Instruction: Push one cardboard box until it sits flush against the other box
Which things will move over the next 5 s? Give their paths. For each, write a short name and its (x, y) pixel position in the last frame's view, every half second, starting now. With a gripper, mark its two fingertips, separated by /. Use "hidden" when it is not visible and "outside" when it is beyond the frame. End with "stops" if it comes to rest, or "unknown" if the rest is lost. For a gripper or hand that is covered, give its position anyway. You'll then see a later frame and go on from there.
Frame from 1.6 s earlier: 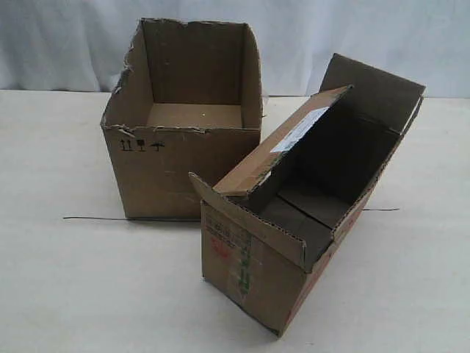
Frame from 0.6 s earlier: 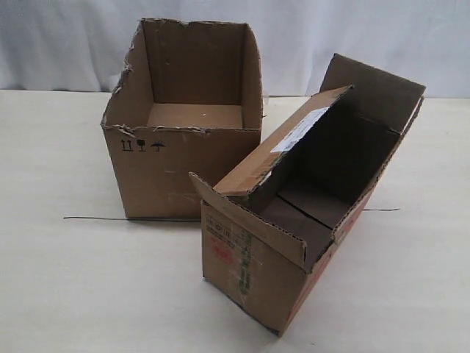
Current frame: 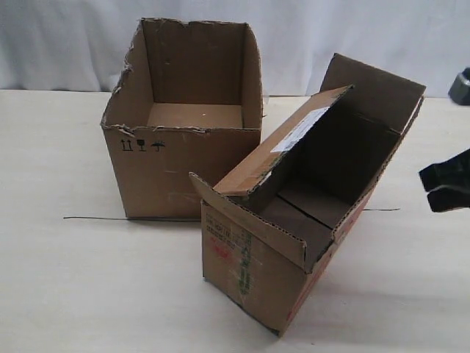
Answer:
narrow cardboard box with flaps: (305, 200) (299, 193) (295, 189) (295, 189) (295, 189) (321, 190) (369, 184) (385, 170) (391, 164) stops
wide torn-edged cardboard box: (187, 127) (182, 124) stops
robot's right gripper: (432, 200)/(435, 200) (386, 184)/(389, 184) (401, 135)/(404, 136) (423, 53)/(427, 53) (217, 284)/(222, 280) (283, 280)/(286, 276) (309, 247)/(312, 244) (335, 201)/(338, 199) (449, 53)/(454, 51) outside (448, 243)/(450, 245)

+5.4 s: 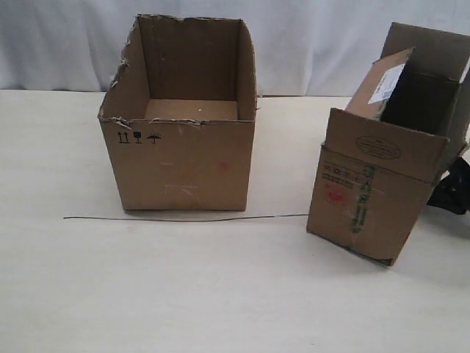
narrow cardboard box with flaps: (393, 150) (380, 149) (367, 148) (354, 146) (347, 152) (336, 152) (325, 153) (316, 153) (313, 154) (308, 155) (308, 154)
robot's right gripper: (415, 196)/(416, 199) (375, 164)/(376, 166) (366, 172)/(367, 174) (408, 197)/(410, 199) (369, 187)/(371, 189) (348, 190)/(350, 192) (341, 193)/(343, 195) (332, 191)/(334, 193) (323, 178)/(324, 179) (393, 147)/(395, 149) (399, 231)/(403, 231)

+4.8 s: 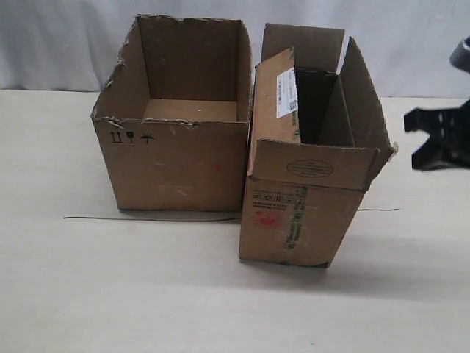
narrow cardboard box with flaps: (308, 155) (308, 153) (308, 151) (303, 135) (301, 122) (302, 118) stops
robot's right gripper: (414, 159)/(418, 160) (349, 255)/(352, 256) (334, 226)/(337, 227) (318, 199)/(321, 200) (302, 179)/(305, 179) (306, 153)/(309, 154) (469, 135)/outside (468, 242)/outside outside outside outside

